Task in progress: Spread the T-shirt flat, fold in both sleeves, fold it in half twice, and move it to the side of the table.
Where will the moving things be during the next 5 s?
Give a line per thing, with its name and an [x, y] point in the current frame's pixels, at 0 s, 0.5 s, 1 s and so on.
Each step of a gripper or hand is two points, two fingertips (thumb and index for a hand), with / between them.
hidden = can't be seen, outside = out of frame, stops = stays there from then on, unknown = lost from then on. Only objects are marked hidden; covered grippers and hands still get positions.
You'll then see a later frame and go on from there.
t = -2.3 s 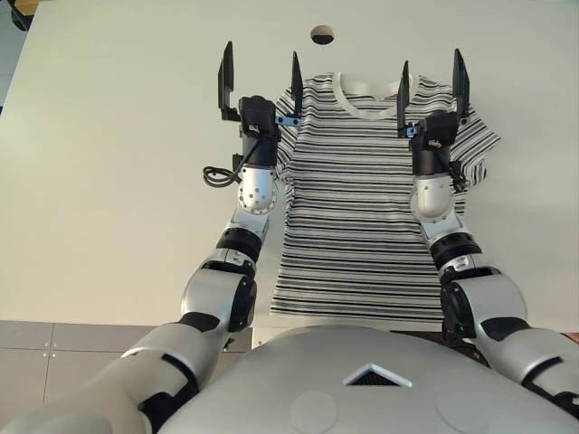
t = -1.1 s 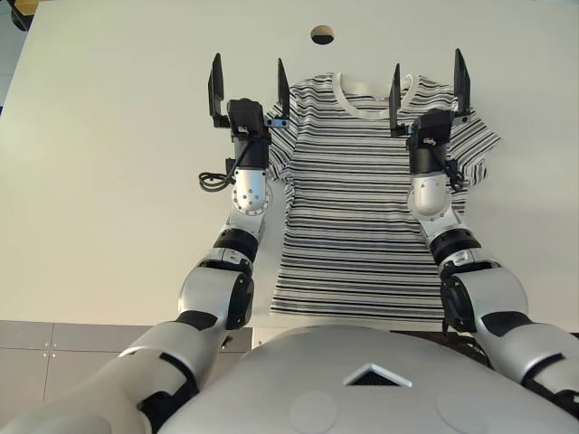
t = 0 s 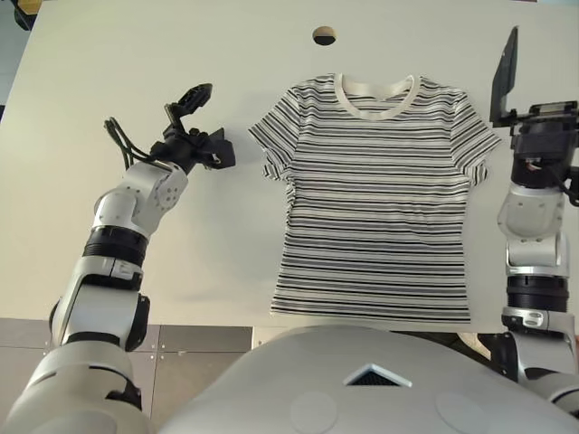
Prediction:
left gripper: [211, 85]/[223, 128] [254, 88]/[251, 130] [272, 108]/[265, 138] [264, 115]/[260, 128] [276, 113]/[274, 120] [307, 112]/[305, 122] [337, 111]/[336, 123] [316, 16]/[332, 48] [272, 17]/[299, 44] [281, 28]/[306, 55] [286, 33]/[310, 60]
right gripper: [517, 26]/[577, 11] [497, 42]/[577, 19] [478, 55]/[568, 28] [469, 61]/[556, 33] [467, 63]/[553, 36] [466, 66]/[551, 39] [466, 69]/[549, 43] [535, 68]/[577, 47] [518, 137]/[541, 99] [495, 140]/[499, 99] [496, 138]/[500, 118]

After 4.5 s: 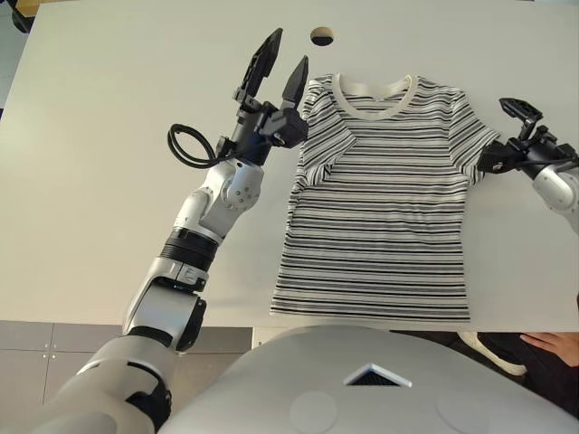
left gripper: [281, 28]/[306, 55] [286, 33]/[310, 60] [296, 45]/[318, 72] [296, 52]/[318, 79] [293, 59]/[315, 85] [288, 60]/[309, 86] [267, 150]/[276, 174] [273, 234]/[269, 257] [300, 271]/[289, 296] [299, 290]/[290, 302] [296, 278]/[292, 281]
right gripper: [495, 140]/[499, 99] [496, 138]/[500, 118] [497, 136]/[499, 126] [494, 122]/[496, 113] [447, 119]/[449, 110] [419, 115]/[426, 100] [456, 193]/[468, 170] [470, 268]/[472, 242] [453, 302]/[438, 275] [438, 309]/[428, 295] [435, 296]/[432, 288]

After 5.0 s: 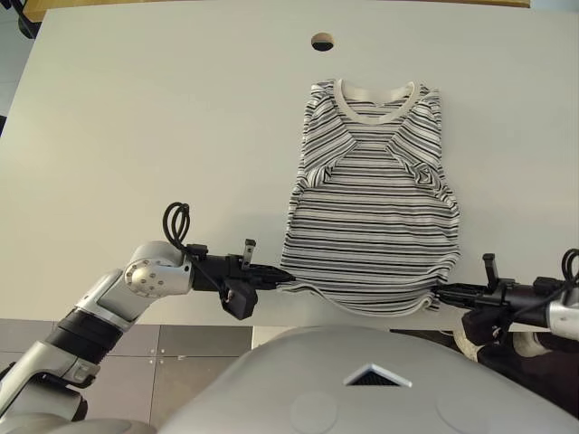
black and white striped T-shirt: [373, 201] [375, 164] [376, 150] [376, 142] [374, 136] [366, 151] [346, 185] [335, 198] [353, 200] stops
left gripper: [296, 278]/[292, 281] [300, 168]/[297, 176] [289, 115]/[295, 131] [274, 75]/[291, 101] [225, 36]/[261, 65] [167, 23]/[224, 48] [161, 35]/[220, 60] [163, 33]/[222, 56] [179, 37]/[235, 61] [227, 117]/[257, 153] [285, 225]/[282, 259]
right gripper: [435, 296]/[432, 288] [456, 190]/[457, 181] [453, 137]/[464, 121] [443, 97]/[466, 74] [437, 113]/[459, 86] [407, 212]/[409, 189] [316, 260]/[306, 237] [321, 192]/[318, 167] [382, 153]/[390, 128] [424, 189]/[442, 156] [428, 252]/[428, 217]

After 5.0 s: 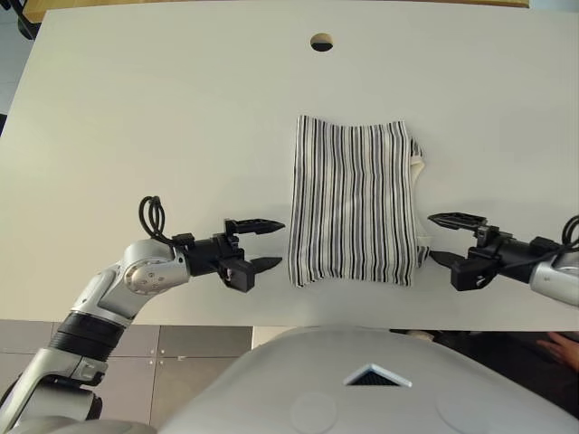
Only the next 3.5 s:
black and white striped T-shirt: [355, 203] [355, 203] [355, 203] [355, 203] [349, 212] [348, 189] [349, 176] [356, 154]
left gripper: [285, 225]/[282, 259] [309, 249]/[298, 282] [316, 254]/[303, 277] [313, 259]/[307, 268] [307, 259]/[300, 269] [300, 193]/[299, 204] [287, 120]/[299, 142] [203, 55]/[254, 81]
right gripper: [428, 252]/[428, 217] [408, 268]/[396, 231] [406, 269]/[394, 241] [402, 263]/[394, 253] [403, 263]/[395, 254] [402, 199]/[398, 188] [386, 140]/[401, 115] [352, 136]/[375, 104]
human hand: [549, 334]/[537, 342] [551, 334]/[553, 350] [552, 334]/[550, 343] [552, 334]/[550, 343] outside outside outside outside

